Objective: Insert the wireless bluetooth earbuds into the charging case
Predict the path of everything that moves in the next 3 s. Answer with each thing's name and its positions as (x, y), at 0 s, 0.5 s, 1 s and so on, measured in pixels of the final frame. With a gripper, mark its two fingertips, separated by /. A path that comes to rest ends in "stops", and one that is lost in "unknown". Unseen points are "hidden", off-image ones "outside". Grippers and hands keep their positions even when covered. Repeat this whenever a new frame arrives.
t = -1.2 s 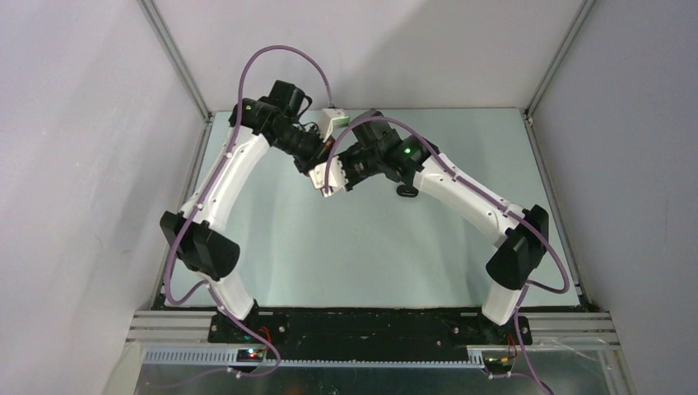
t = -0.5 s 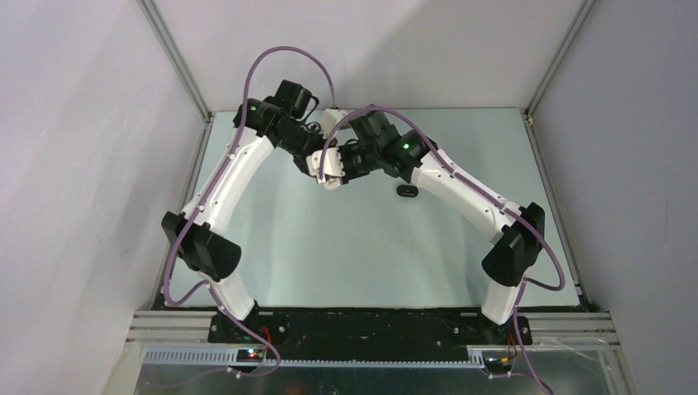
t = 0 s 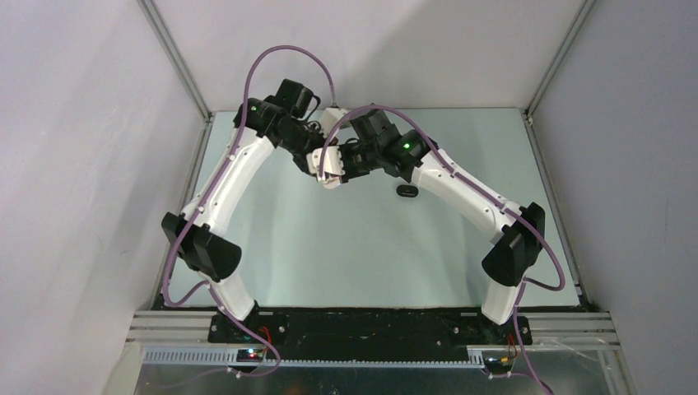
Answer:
white charging case: (332, 180) (332, 179) (332, 179) (367, 211) (374, 221) (372, 222) hidden
robot's left gripper: (328, 177)/(328, 177) (328, 175)/(330, 177) (315, 151)/(322, 157) (290, 161)/(299, 166) (289, 174)/(299, 178) (288, 173)/(298, 177) (289, 179)/(299, 183)
robot's right gripper: (337, 166)/(337, 166) (337, 165)/(337, 165) (338, 164)/(338, 164) (376, 200)/(376, 200) (380, 212)/(383, 204) (385, 225)/(384, 200) (378, 238)/(371, 214)

